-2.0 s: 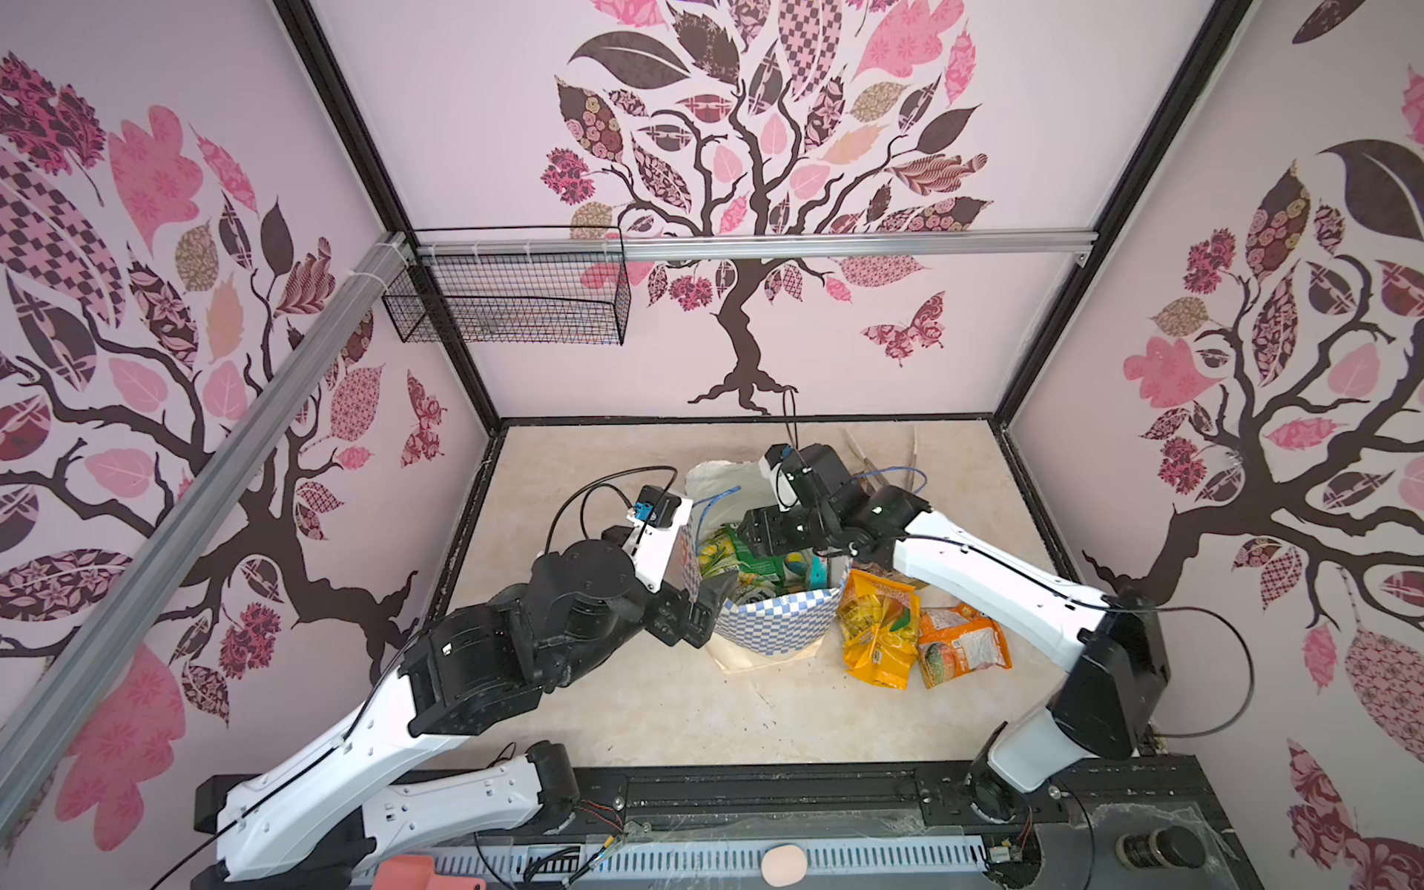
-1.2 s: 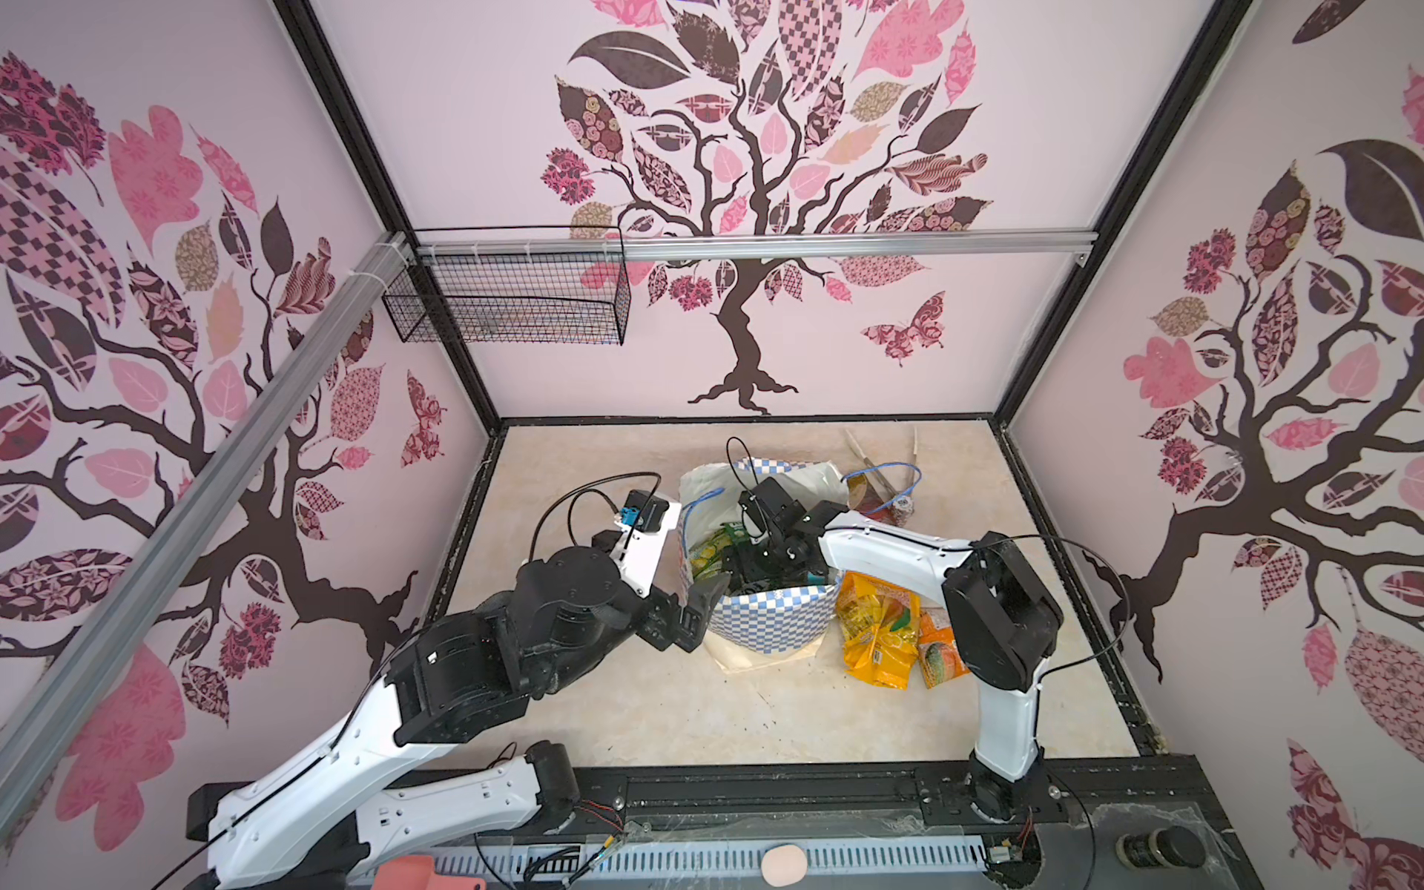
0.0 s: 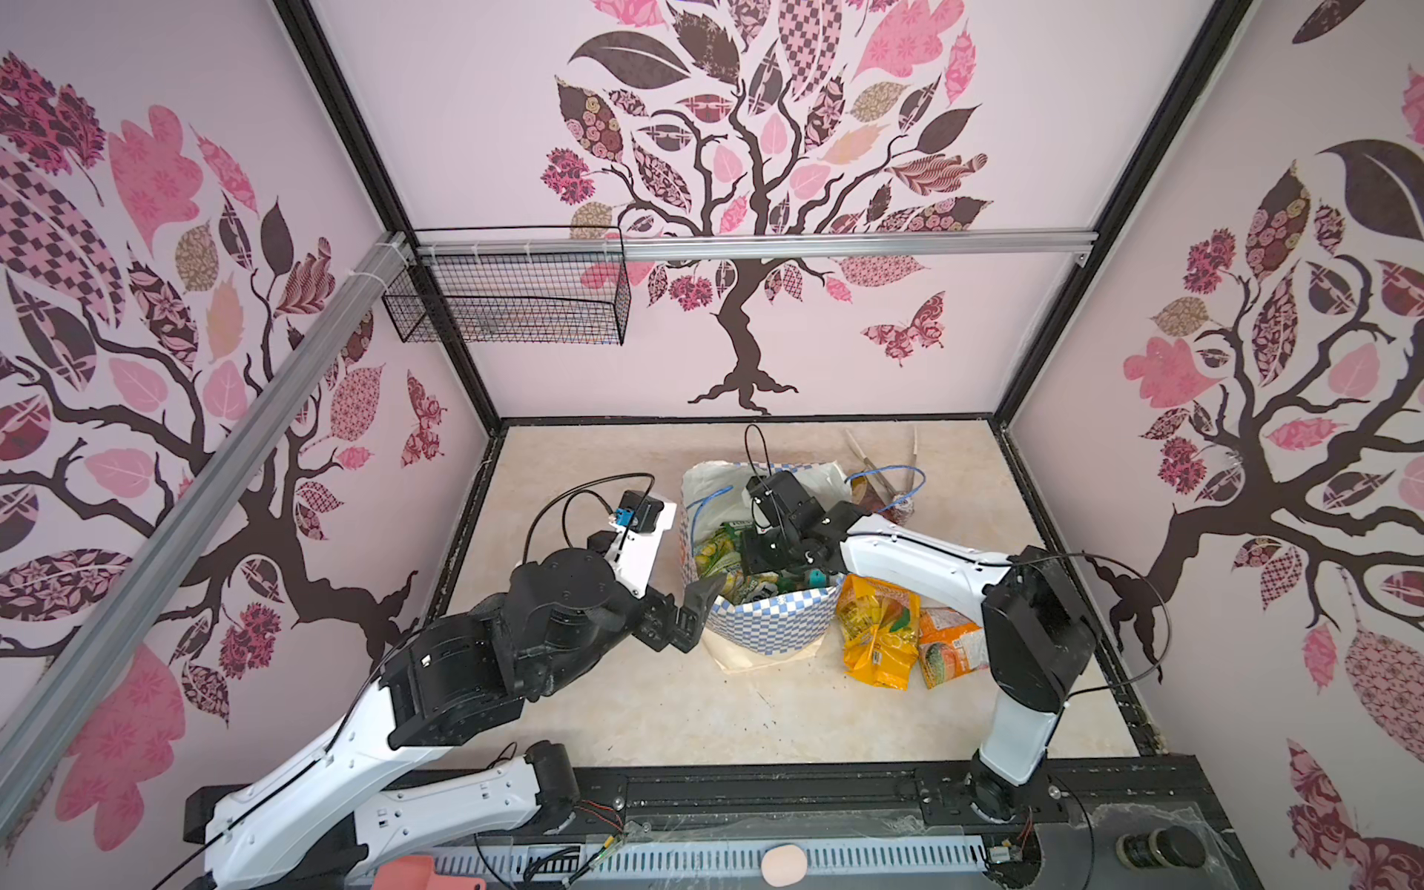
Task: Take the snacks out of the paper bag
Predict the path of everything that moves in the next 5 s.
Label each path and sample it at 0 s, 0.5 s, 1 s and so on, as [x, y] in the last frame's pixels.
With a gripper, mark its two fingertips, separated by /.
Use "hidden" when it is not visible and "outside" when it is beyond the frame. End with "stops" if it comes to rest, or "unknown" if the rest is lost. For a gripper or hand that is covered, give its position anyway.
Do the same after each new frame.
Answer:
green and yellow candy bag: [750, 563] [761, 563] [769, 549] [774, 507] [823, 421] [941, 405] [984, 444] [958, 508] [944, 540] [947, 550] [958, 555]
robot's left gripper: [660, 540]/[726, 579] [659, 540]/[724, 578] [659, 540]/[725, 578] [668, 542]/[733, 582] [689, 553]/[749, 599] [719, 565]/[771, 622] [726, 569]/[779, 632] [723, 566]/[777, 627] [723, 565]/[777, 626] [721, 563]/[776, 622] [697, 532]/[763, 577]
robot's right gripper: [743, 556]/[745, 556] [751, 525]/[752, 525] [758, 506]/[760, 506] [767, 464]/[768, 464] [835, 372]/[837, 372] [959, 334]/[960, 335] [999, 412]/[1000, 414] [969, 467]/[971, 468] [952, 506]/[953, 507] [956, 511]/[971, 524] [953, 476]/[994, 512]

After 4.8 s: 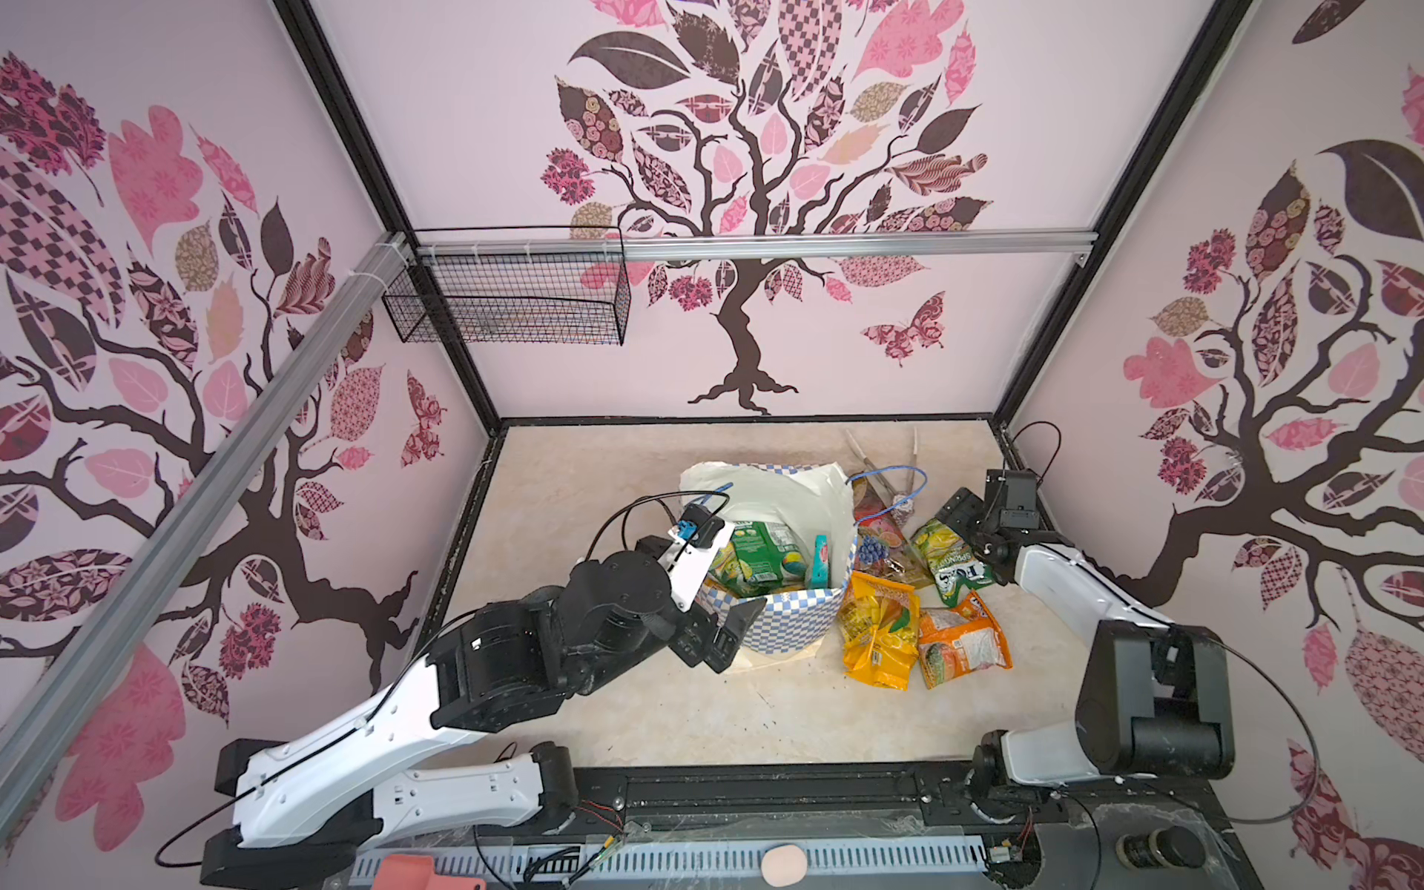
robot's left gripper: [703, 552]/[765, 603] [704, 501]/[774, 542] [770, 461]/[832, 488] [767, 501]/[816, 520] [742, 539]/[788, 555] [736, 565]/[781, 582] [733, 582]/[773, 596] [748, 586]/[756, 589] [751, 584]/[753, 585] [754, 575]/[756, 576] [763, 549]/[765, 550]
robot's right gripper: [949, 504]/[985, 534] [957, 431]/[989, 463] [942, 508]/[964, 519] [917, 512]/[940, 525] [906, 514]/[931, 529] [861, 527]/[900, 533] [833, 533]/[878, 539] stops

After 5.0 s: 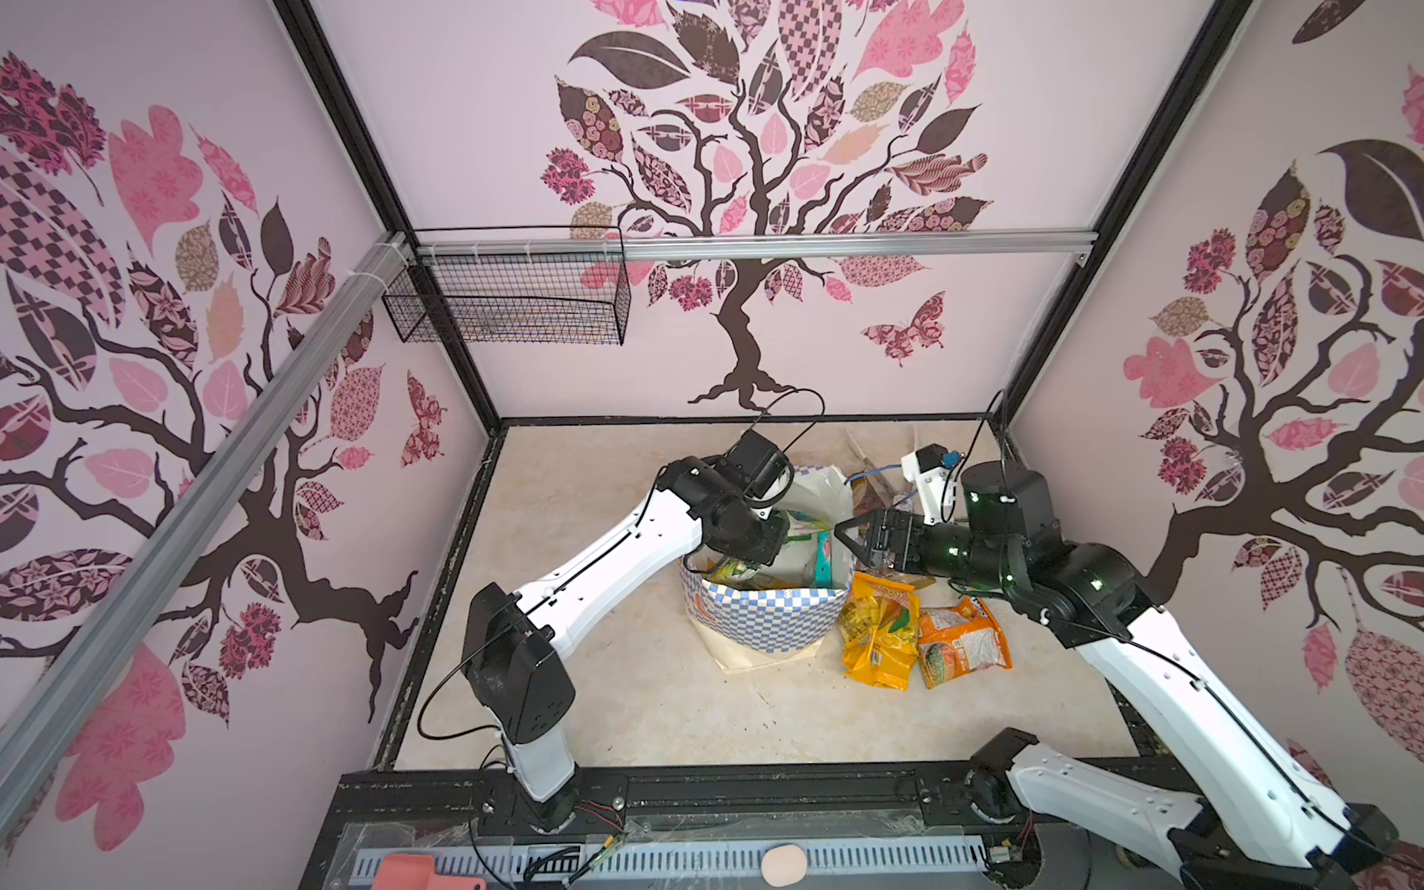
green snack bag: [759, 547] [774, 524] [784, 506] [762, 486] [703, 443] [644, 400] [563, 432] [592, 521] [605, 541] stops
robot's left gripper: [763, 549]/[765, 550] [766, 535]/[768, 536] [776, 510]/[779, 511] [783, 500]/[785, 501] [786, 450]/[788, 451] [687, 391]/[690, 392] [568, 426]/[570, 426] [596, 511]/[598, 510] [617, 528]/[619, 527] [618, 530]/[636, 520] [607, 493]/[635, 481]
robot's right gripper: [835, 530]/[880, 537] [835, 528]/[880, 535] [842, 523]/[886, 531] [845, 517]/[888, 526] [852, 517]/[895, 527] [860, 516]/[904, 526] [866, 518]/[911, 528] [865, 529]/[911, 539] stops

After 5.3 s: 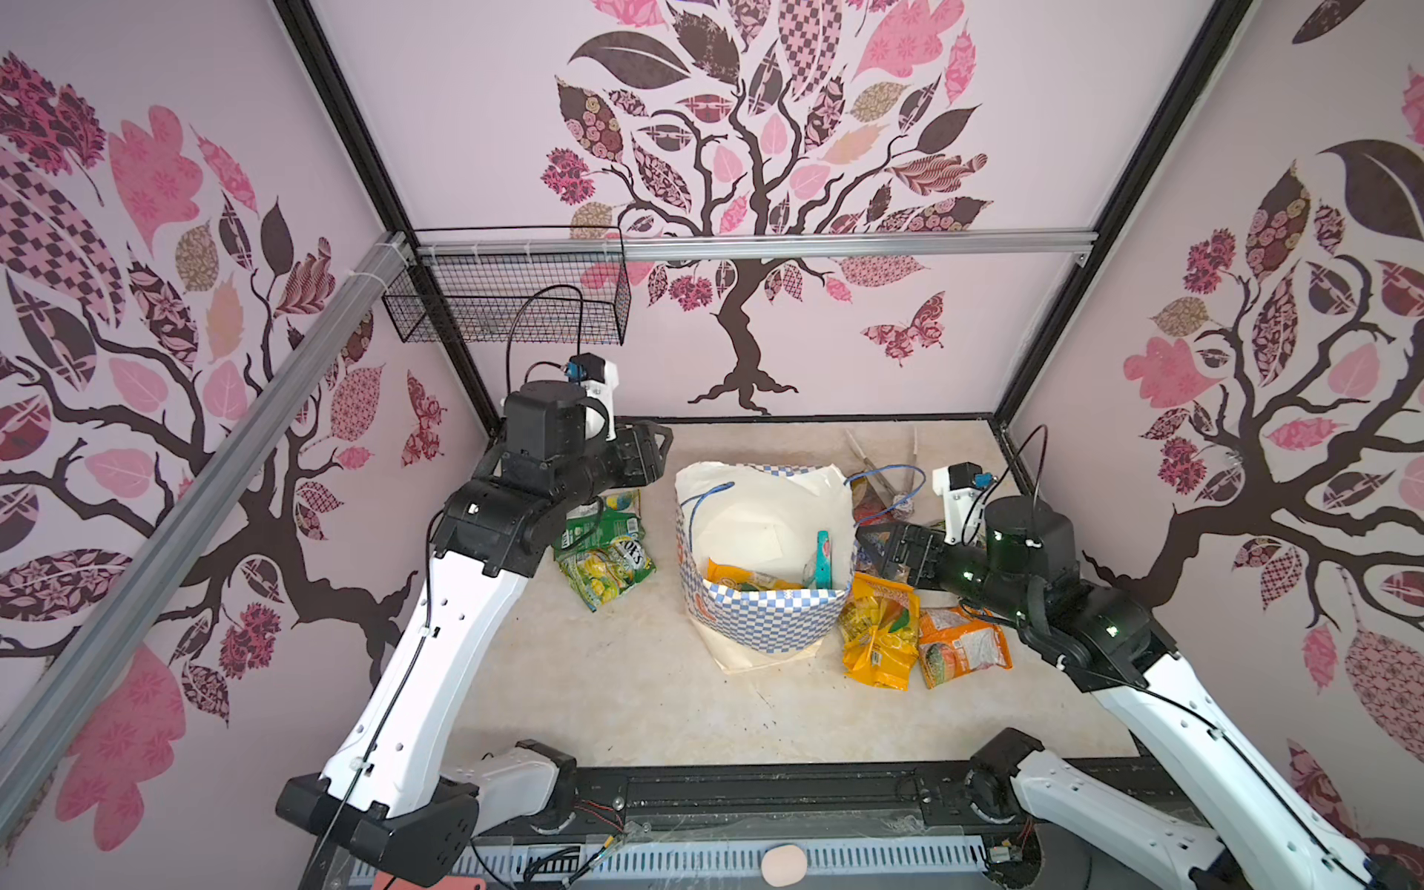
robot's left gripper: [635, 438]/[670, 435] [763, 455]/[801, 468] [790, 510]/[822, 525] [772, 561]/[803, 578] [742, 579]/[781, 598] [747, 585]/[782, 600] [770, 592]/[772, 593] [766, 592]/[768, 593] [769, 571]/[771, 571] [775, 534]/[777, 535] [774, 542]/[803, 552]

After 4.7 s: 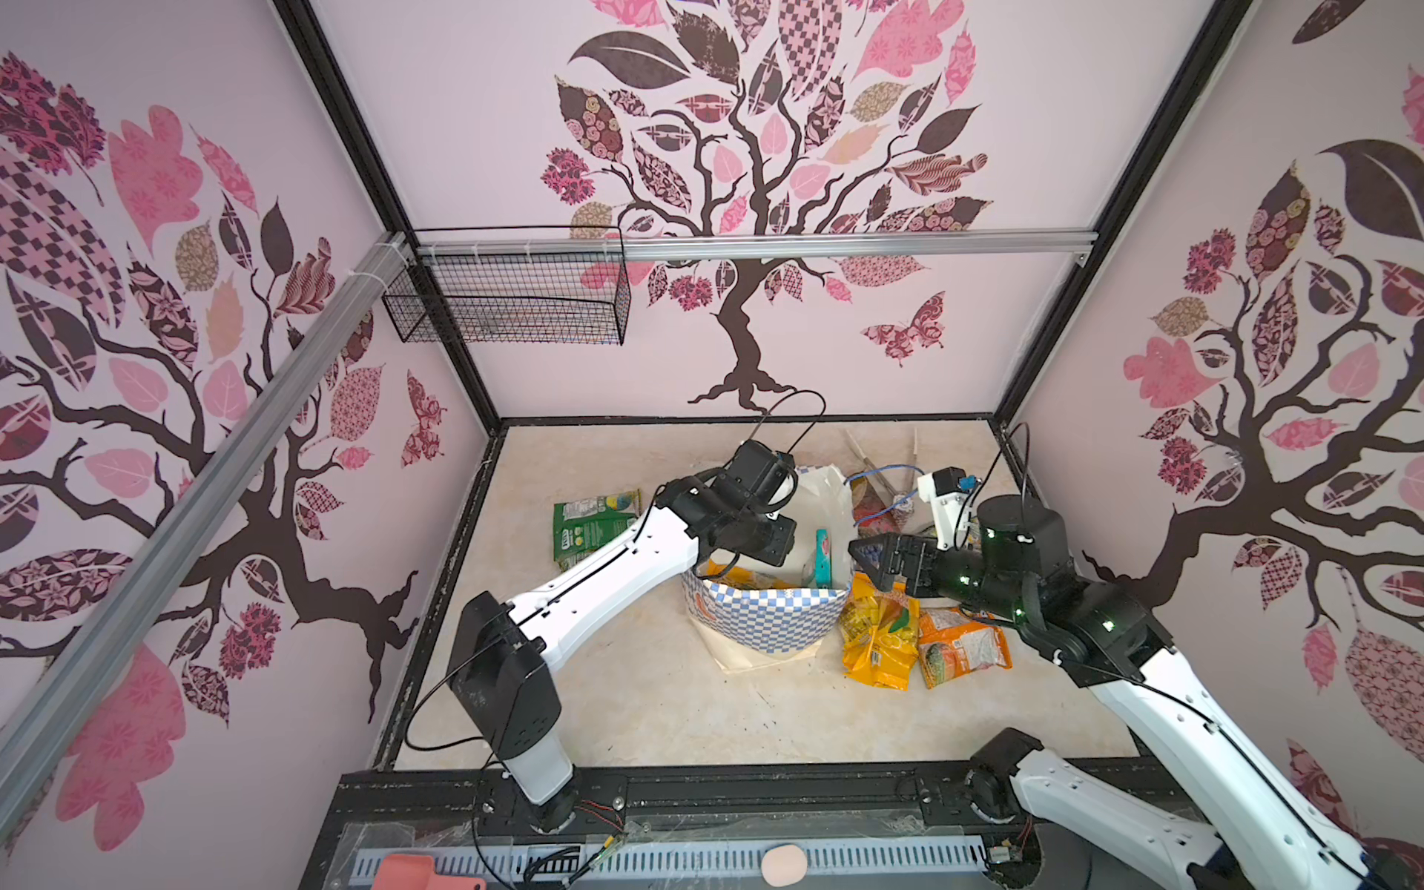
robot's left gripper: [770, 537]/[791, 544] [774, 544]/[807, 557] [755, 560]/[796, 578] [759, 570]/[794, 585] [751, 568]/[785, 583] [705, 557]/[741, 580] [707, 567]/[735, 583] [719, 578]/[721, 579] [726, 545]/[728, 546] [730, 539]/[732, 540] [746, 515]/[749, 516]

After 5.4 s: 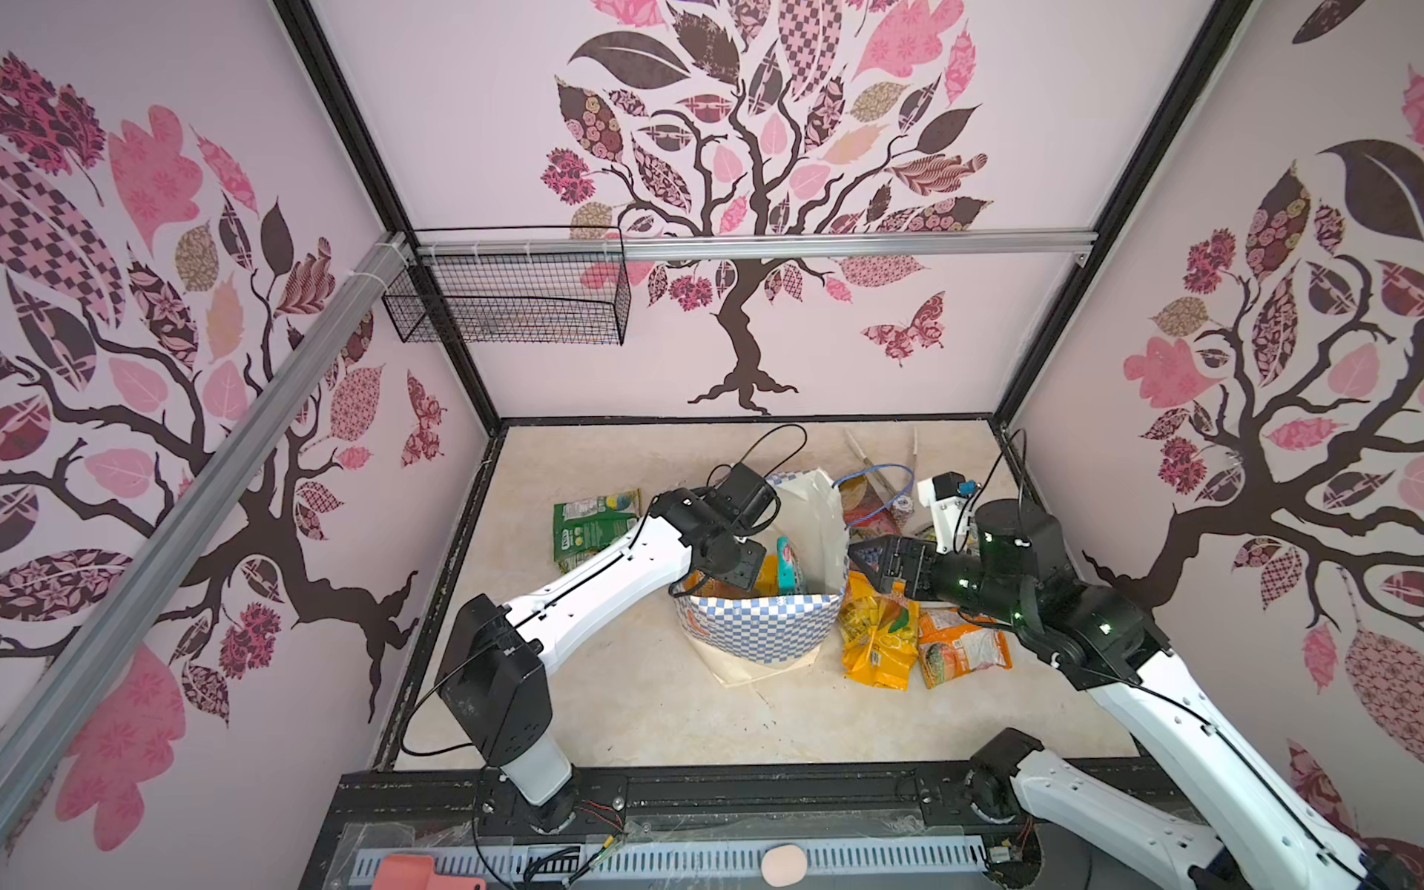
yellow snack bag: [741, 585] [739, 587] [734, 592] [733, 589] [736, 582] [744, 574] [760, 554] [777, 534] [791, 509] [801, 492] [805, 489]
teal snack packet: [788, 567] [781, 578] [772, 581] [770, 581] [778, 579] [792, 577] [805, 583] [809, 587] [819, 580] stops
robot's left gripper: [713, 556]/[750, 570] [684, 585]/[729, 607] [701, 593]/[728, 605] [714, 592]/[717, 593] [712, 579]/[715, 580] [717, 564]/[721, 566] [736, 540]/[740, 541] [746, 525]/[750, 527] [757, 502]/[761, 504] [769, 481]/[773, 483] [770, 482]/[773, 484]
robot's right gripper: [849, 550]/[893, 555] [847, 552]/[892, 557] [847, 552]/[891, 557] [847, 552]/[891, 557] [845, 552]/[889, 558] [844, 553]/[888, 559] [843, 553]/[887, 559] [842, 552]/[885, 558] [842, 551]/[885, 558] [841, 548]/[882, 555] [825, 482]/[848, 497]

